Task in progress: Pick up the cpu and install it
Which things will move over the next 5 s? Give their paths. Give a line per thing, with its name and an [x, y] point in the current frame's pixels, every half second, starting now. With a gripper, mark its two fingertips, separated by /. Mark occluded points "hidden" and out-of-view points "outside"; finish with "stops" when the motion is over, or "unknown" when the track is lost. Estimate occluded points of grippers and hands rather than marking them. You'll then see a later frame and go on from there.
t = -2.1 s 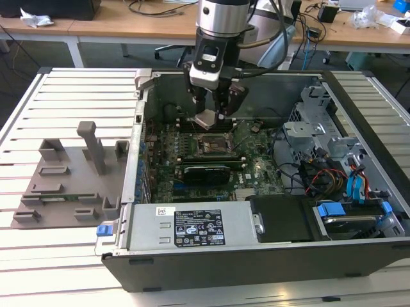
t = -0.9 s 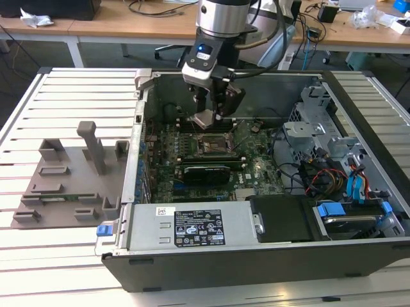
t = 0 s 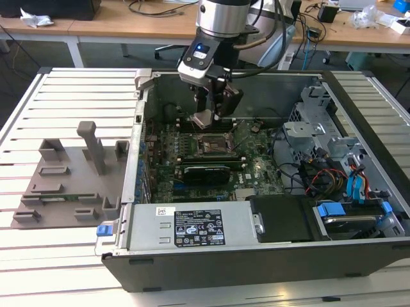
silver square CPU: [204, 118] [203, 118] [202, 118] [201, 117] [204, 117] [207, 118] [209, 118] [209, 118] [210, 119] stops
gripper: [213, 132]/[200, 120] [211, 132]/[200, 119] [209, 132]/[201, 119] [207, 132]/[201, 118] [208, 132]/[203, 118] [214, 132]/[208, 119] [215, 132]/[209, 119] [214, 133]/[210, 119] [214, 133]/[210, 119] [215, 134]/[211, 121] [217, 135]/[213, 122]

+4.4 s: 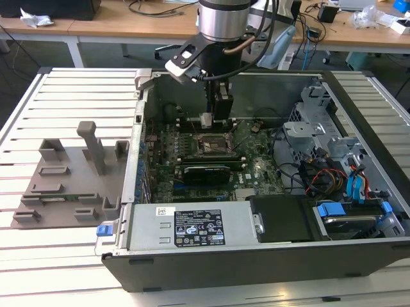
silver square CPU: [211, 120] [212, 121] [213, 122] [214, 123] [214, 124] [214, 125] [215, 126] [215, 126] stops
gripper: [215, 134]/[211, 120] [217, 135]/[213, 121] [218, 136]/[214, 122] [218, 137]/[214, 123] [219, 138]/[215, 124] [219, 139]/[215, 125] stops

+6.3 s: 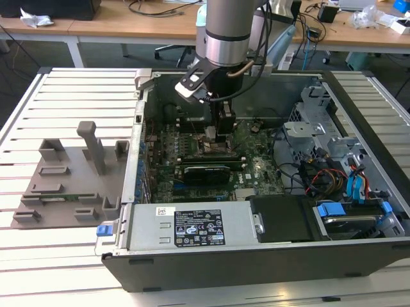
silver square CPU: [215, 132] [215, 134] [215, 135] [215, 136] [215, 137] [214, 137] [214, 139] [214, 140] stops
gripper: [219, 145]/[215, 132] [219, 147]/[215, 133] [218, 148]/[215, 135] [218, 149]/[214, 136] [218, 149]/[214, 136] [217, 150]/[214, 137] [216, 151]/[214, 138] [216, 153]/[214, 140] stops

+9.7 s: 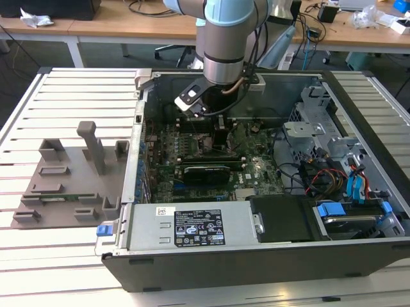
gripper: [215, 154]/[213, 139] [216, 151]/[213, 136] [215, 149]/[214, 141] [213, 148]/[213, 148] [212, 148]/[212, 148] [211, 148]/[211, 148] [211, 148]/[211, 148] [214, 149]/[214, 149] [219, 149]/[219, 149] [219, 146]/[219, 146] [220, 141]/[220, 141]

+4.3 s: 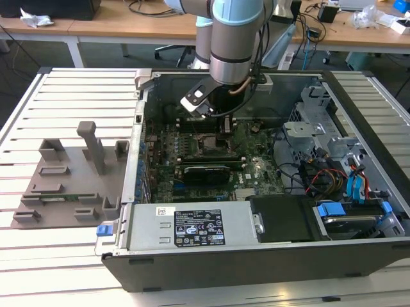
gripper: [219, 147]/[219, 147] [220, 143]/[220, 143] [221, 137]/[220, 137] [222, 130]/[222, 130] [223, 123]/[222, 123] [223, 118]/[223, 118] [223, 118]/[223, 118] [223, 118]/[223, 118] [223, 118]/[223, 118] [226, 118]/[226, 118] [227, 118]/[227, 118]

